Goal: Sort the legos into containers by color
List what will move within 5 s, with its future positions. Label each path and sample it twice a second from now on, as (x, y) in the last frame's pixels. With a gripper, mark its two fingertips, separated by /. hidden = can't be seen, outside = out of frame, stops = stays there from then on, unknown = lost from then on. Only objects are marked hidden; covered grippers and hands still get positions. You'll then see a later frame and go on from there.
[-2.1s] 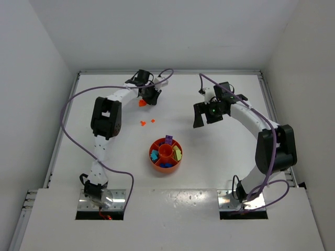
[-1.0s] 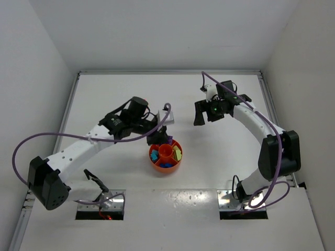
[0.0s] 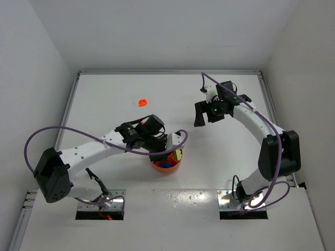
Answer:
robot's left gripper: (167, 160)/(167, 161) (167, 158)/(167, 162) (168, 139)/(169, 144) (139, 105)/(144, 107) (139, 97)/(144, 97) (139, 100)/(142, 100) (136, 100)/(139, 99) (137, 100)/(141, 99) (139, 100)/(142, 100) (140, 101)/(141, 101) (140, 103)/(141, 103)
robot's right gripper: (195, 125)/(208, 121) (195, 125)/(208, 121) (195, 125)/(207, 121) (187, 113)/(197, 110) (183, 113)/(194, 110) stops

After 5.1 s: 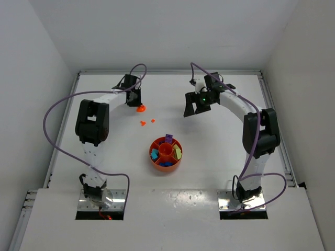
round orange lego piece: (141, 108) (145, 100) (149, 124) (156, 138) (164, 151) (165, 155) (166, 157) hidden hidden hidden hidden
robot's left gripper: (140, 105)/(140, 105) (142, 96)/(143, 96) (147, 120)/(148, 121) (160, 136)/(161, 137) (163, 142)/(163, 143) (165, 144)/(165, 145) (165, 143)/(168, 151) (169, 113)/(173, 118) (126, 94)/(144, 100) (97, 108)/(115, 106) (95, 112)/(111, 107)
robot's right gripper: (184, 116)/(195, 113) (186, 115)/(196, 112) (188, 117)/(199, 113) (189, 116)/(201, 112) (190, 116)/(202, 112) (190, 116)/(202, 112) (190, 116)/(202, 112) (190, 115)/(201, 111) (186, 90)/(196, 82) (162, 111)/(166, 103) (156, 124)/(163, 115)

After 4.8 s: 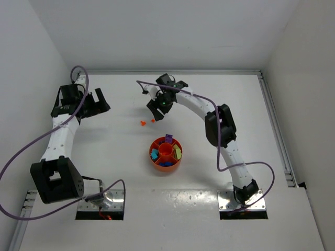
robot's left gripper: (94, 112)/(110, 107) (96, 112)/(112, 107) (97, 111)/(112, 107) (98, 112)/(113, 108) (99, 114)/(114, 109) (99, 114)/(114, 109) (99, 114)/(114, 109) (95, 113)/(112, 109) (101, 112)/(117, 110) stops
robot's right gripper: (157, 120)/(162, 112) (153, 123)/(161, 115) (152, 124)/(159, 117) (151, 124)/(157, 117) (152, 122)/(157, 117) (153, 120)/(155, 119) (154, 122)/(155, 121) (158, 107)/(159, 106) (170, 131)/(171, 130) (169, 145)/(169, 143) (167, 150)/(167, 148)

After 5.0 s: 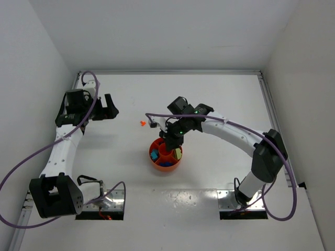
robot's left gripper: (102, 112)/(118, 111) (101, 112)/(118, 111) (103, 112)/(120, 112) (134, 123)/(143, 128) (137, 119)/(146, 125) (138, 122)/(147, 128) (138, 122)/(146, 127) (140, 120)/(147, 126) (142, 122)/(145, 124) (142, 125)/(145, 128) (143, 122)/(146, 124)
robot's right gripper: (167, 149)/(167, 148) (164, 148)/(164, 145) (164, 149)/(165, 143) (162, 131)/(167, 119) (173, 123)/(181, 112) (174, 122)/(182, 112) (173, 123)/(181, 112) stops

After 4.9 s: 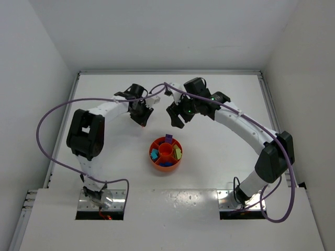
small angular orange lego: (143, 125) (139, 120) hidden hidden hidden hidden hidden hidden (163, 129) (155, 122) (152, 119)
robot's left gripper: (143, 123)/(146, 126) (142, 116)/(145, 119) (155, 124)/(158, 128) (164, 145)/(165, 150) (166, 147)/(167, 152) (166, 147)/(168, 151) (166, 144)/(168, 153) (168, 136)/(172, 145) (148, 101)/(163, 111) (117, 113)/(134, 115) (114, 115)/(130, 118)
robot's right gripper: (172, 124)/(180, 114) (179, 114)/(192, 105) (195, 106)/(211, 103) (196, 107)/(211, 105) (196, 108)/(211, 107) (196, 108)/(212, 107) (196, 108)/(212, 107) (196, 110)/(211, 109) (198, 112)/(213, 109) (209, 117)/(225, 114) (199, 110)/(209, 107)

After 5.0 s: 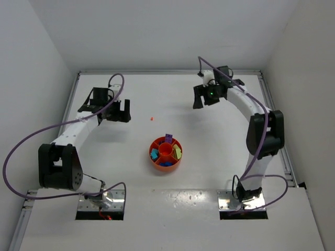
robot's right gripper: (194, 108)/(204, 104) (161, 110)/(167, 102) (157, 119)/(159, 110) (152, 126)/(153, 118) (151, 121)/(152, 117) (152, 120)/(152, 119) (151, 106)/(151, 105) (171, 133)/(171, 132) (173, 143)/(173, 142) (167, 145)/(167, 144) (164, 146)/(164, 144)

